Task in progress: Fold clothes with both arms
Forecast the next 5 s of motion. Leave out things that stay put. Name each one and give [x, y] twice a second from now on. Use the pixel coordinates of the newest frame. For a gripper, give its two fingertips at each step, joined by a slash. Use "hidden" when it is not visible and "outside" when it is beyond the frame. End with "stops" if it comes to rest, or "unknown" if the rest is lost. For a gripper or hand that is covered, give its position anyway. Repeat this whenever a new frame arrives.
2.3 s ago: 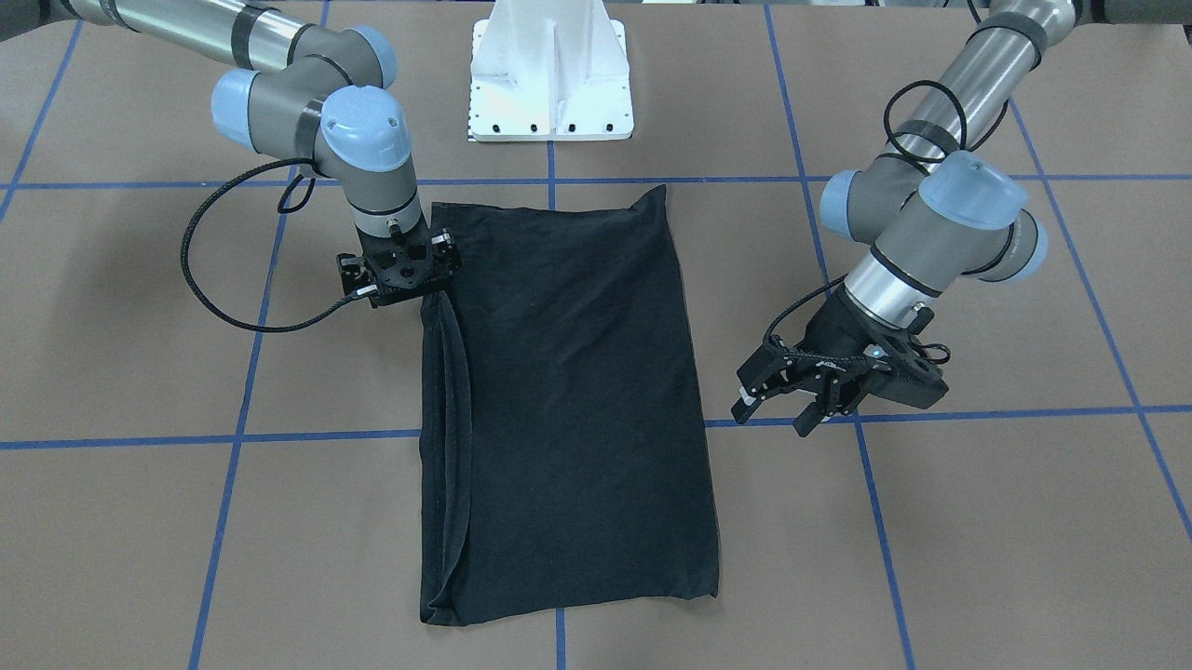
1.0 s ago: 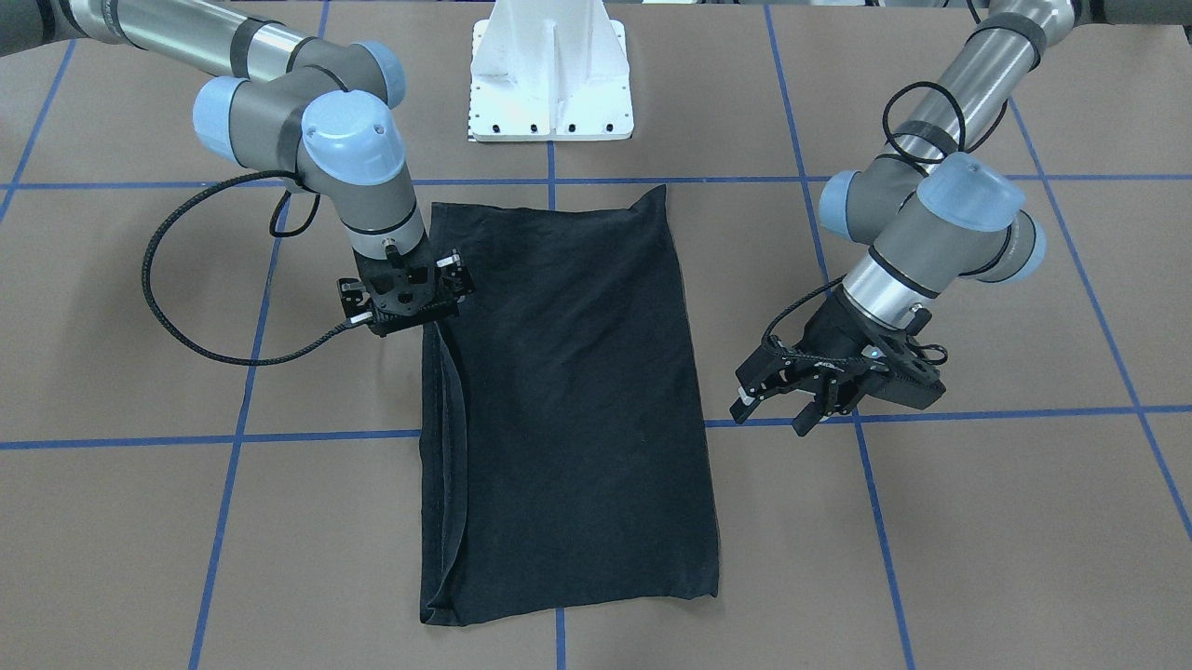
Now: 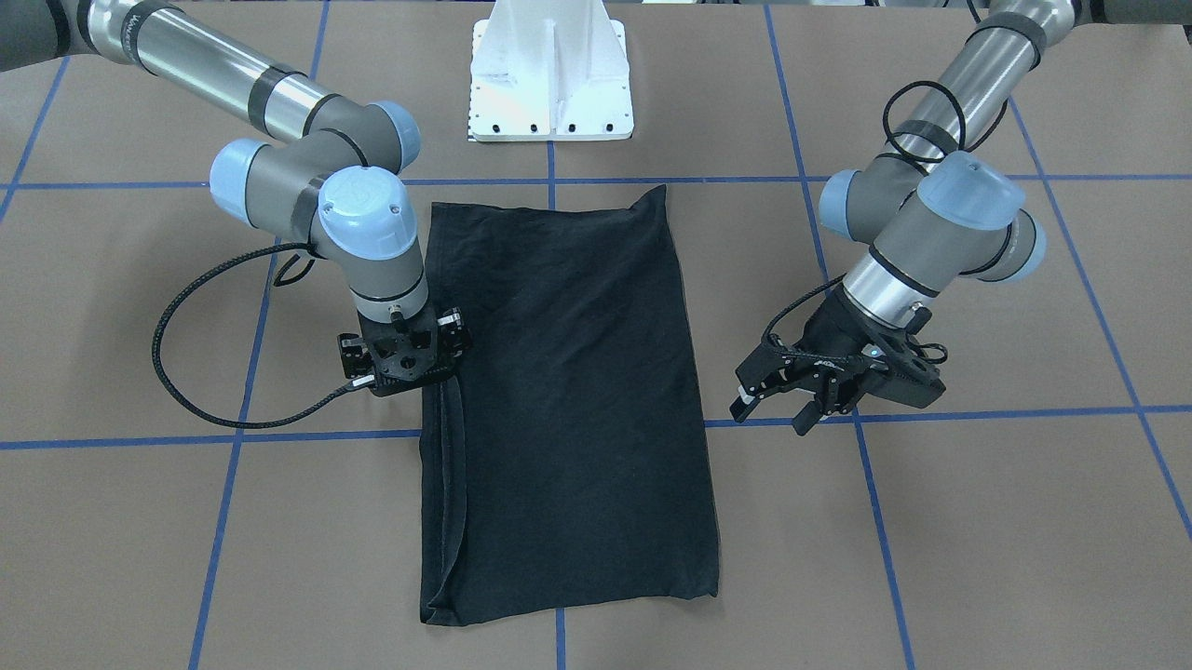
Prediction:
robot's left gripper: [793, 433]/[735, 420] [793, 433]/[735, 421] [793, 433]/[735, 421] [793, 433]/[736, 421] [793, 433]/[736, 421] [794, 433]/[736, 421] [793, 433]/[736, 421] [793, 434]/[736, 421] [790, 432]/[733, 419] [784, 428]/[726, 410] [786, 392]/[731, 371]
robot's right gripper: [445, 371]/[379, 388] [411, 389]/[342, 407] [421, 379]/[350, 399] [458, 358]/[391, 381] [460, 350]/[396, 373] [443, 351]/[379, 372] [424, 354]/[360, 373] [413, 356]/[348, 376] [424, 364]/[356, 385] [441, 394]/[371, 414] [471, 363]/[400, 380]

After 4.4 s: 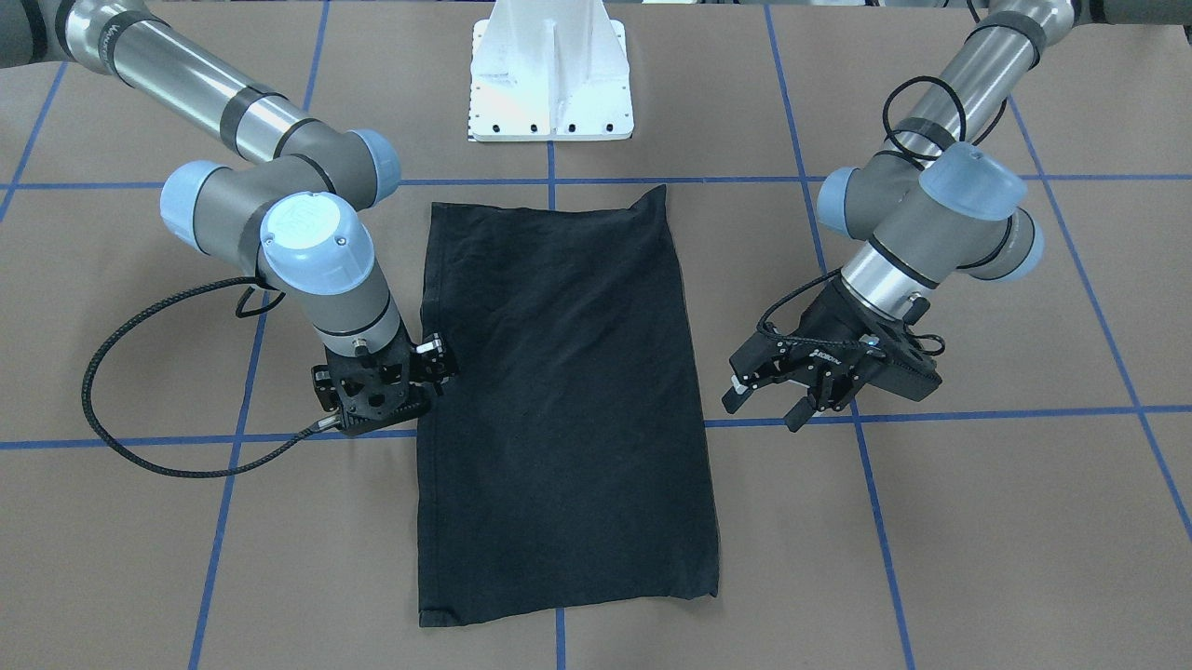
robot's left gripper: [785, 429]/[727, 412] [785, 402]/[729, 381] [782, 353]/[734, 337] [749, 253]/[709, 241] [704, 222]/[664, 216] [668, 208]/[623, 206] [666, 204]/[621, 203] [659, 200]/[619, 200] [646, 206]/[629, 206] [657, 216]/[634, 216] [656, 217]/[638, 217]
robot's right gripper: [434, 388]/[365, 408] [470, 376]/[399, 393] [458, 305]/[388, 320] [453, 250]/[385, 263] [464, 238]/[397, 251] stops

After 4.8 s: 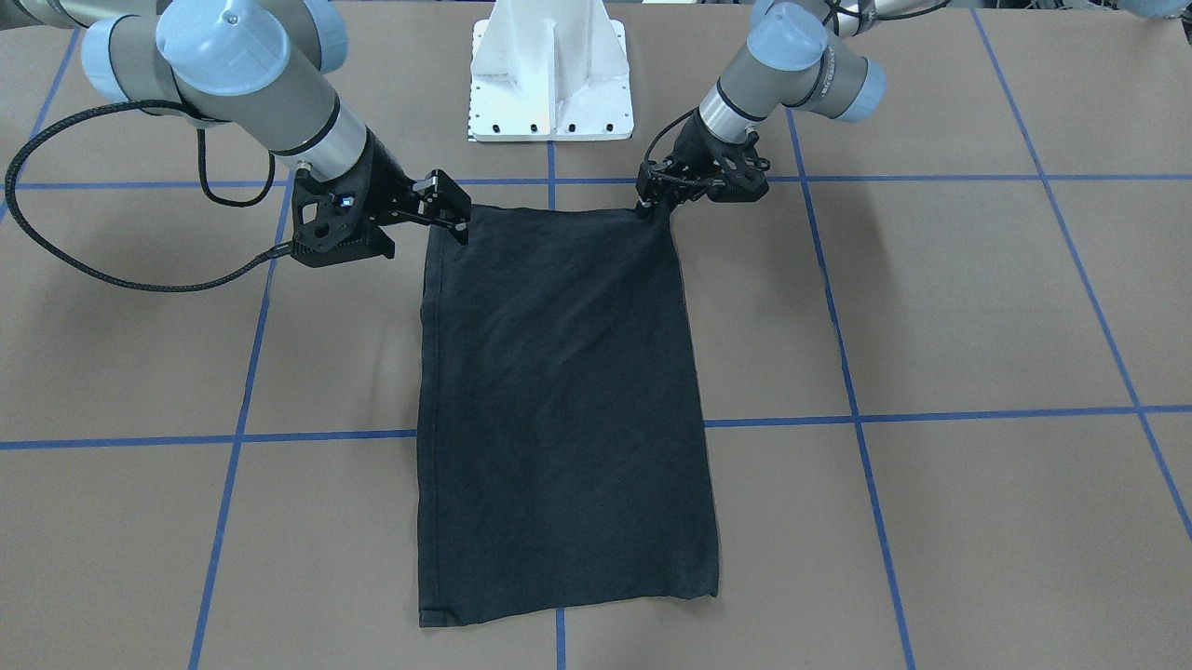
robot's right gripper: [463, 239]/[396, 252] [463, 239]/[396, 252] [465, 239]/[398, 251] [484, 237]/[420, 242] [499, 234]/[438, 233] [485, 231]/[426, 226] [480, 223]/[422, 217] [482, 216]/[424, 210] [482, 215]/[425, 210] [478, 219]/[425, 214] [475, 221]/[425, 216]

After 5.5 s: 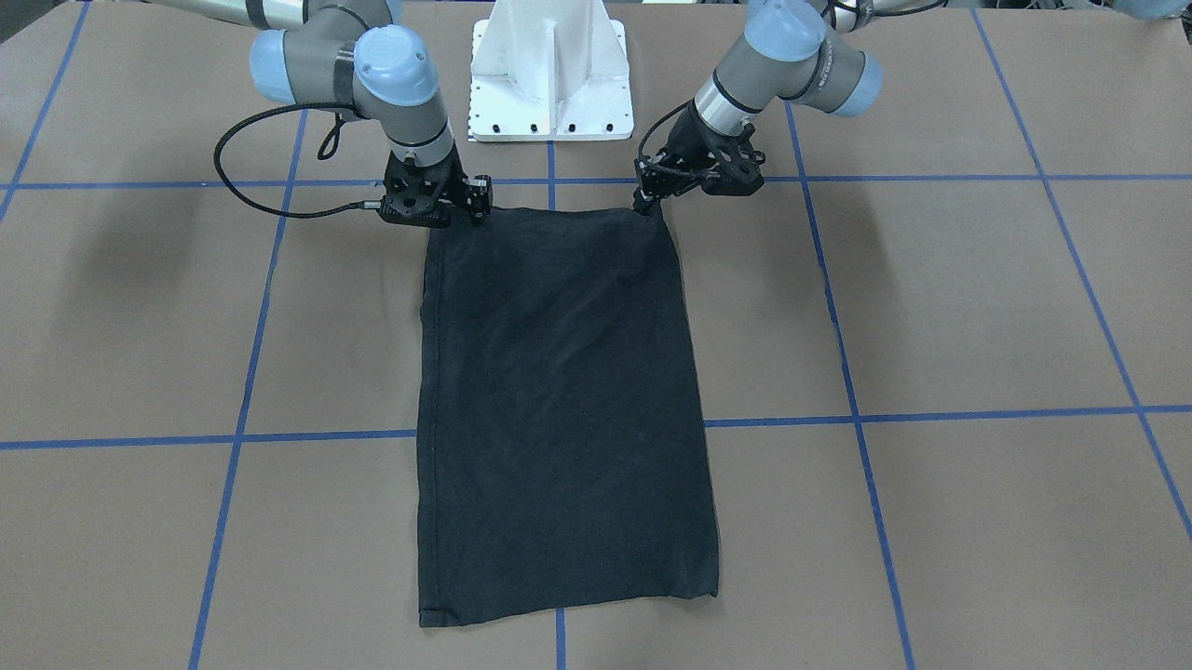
robot's right gripper: [474, 221]/[428, 216] [474, 221]/[429, 216] [473, 220]/[432, 216] [465, 220]/[441, 218] [457, 218]/[455, 218] [457, 211]/[455, 211] [451, 200]/[450, 200] [451, 210]/[450, 210] [452, 214]/[449, 214] [471, 212]/[436, 211] [479, 208]/[427, 206]

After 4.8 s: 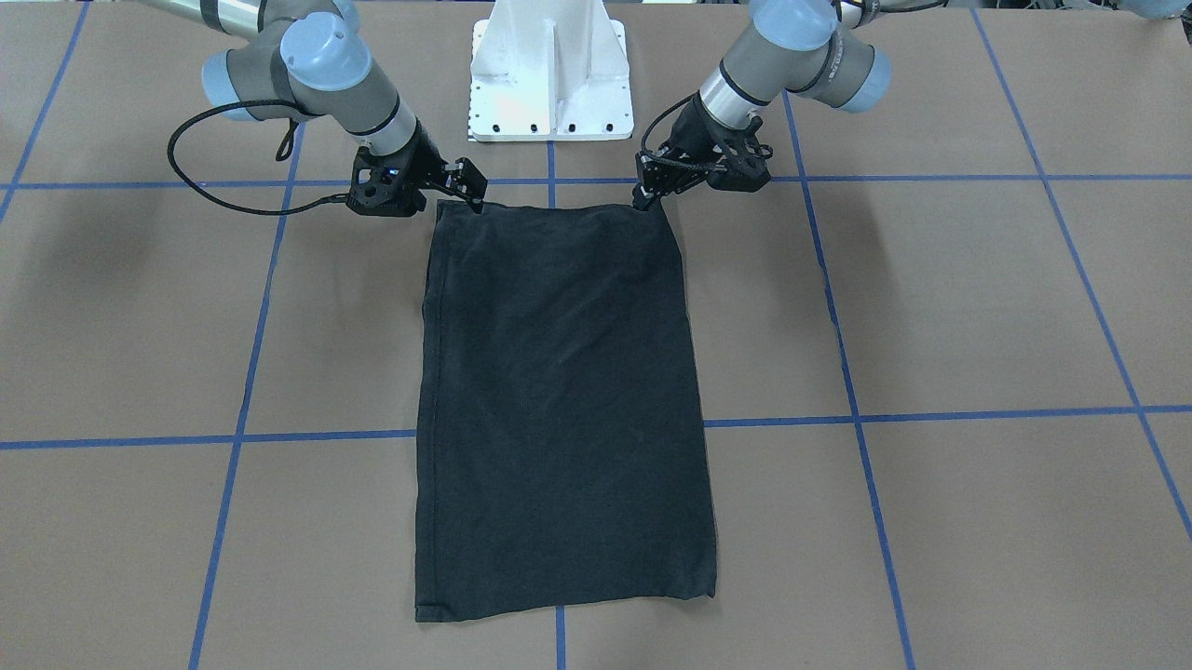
dark folded garment: [561, 411] [561, 411] [561, 411] [561, 411] [561, 411] [561, 411] [561, 411] [561, 411] [561, 411] [561, 411] [550, 389]
robot's right gripper: [478, 209]/[426, 208] [481, 204]/[429, 203] [480, 205]/[429, 203] [488, 210]/[436, 208] [489, 212]/[437, 210] [485, 214]/[433, 212] [482, 216]/[441, 213] [479, 215]/[451, 214] [469, 214]/[467, 214] [465, 212]/[464, 212] [454, 183]/[453, 183]

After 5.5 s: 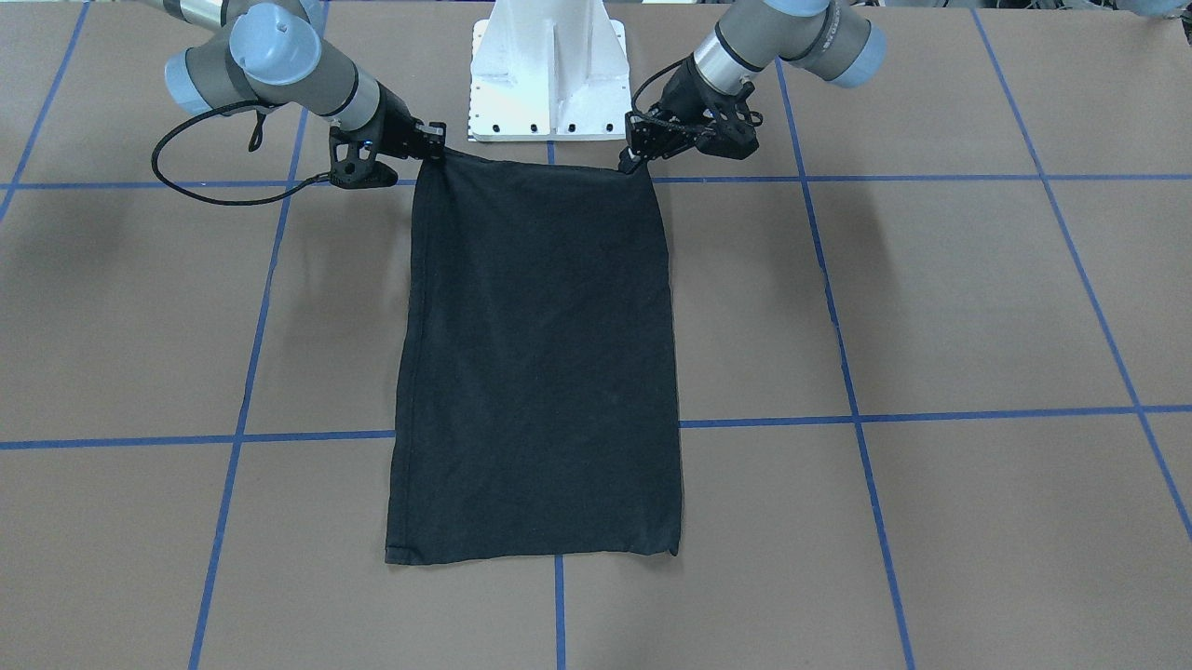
dark folded garment: [538, 365] [538, 360] [538, 354] [538, 363] [538, 384] [538, 405] [540, 423] [541, 438] [543, 452] [544, 463] [544, 463]
robot's left gripper: [624, 172]/[624, 172] [610, 141]/[609, 141] [605, 158]/[605, 158] [605, 229]/[605, 228] [645, 285]/[644, 285] [650, 345]/[649, 345] [680, 417]/[679, 417] [674, 457]/[673, 457] [665, 480]/[664, 480] [660, 521]/[659, 521] [643, 537]/[641, 537]
robot's right gripper: [441, 161]/[440, 161] [443, 152]/[442, 152] [437, 171]/[436, 171] [439, 214]/[438, 214] [399, 279]/[398, 280] [394, 353]/[393, 352] [400, 393]/[399, 392] [409, 412]/[408, 412] [413, 417]/[412, 416] [403, 430]/[402, 430] [399, 434]/[398, 434]

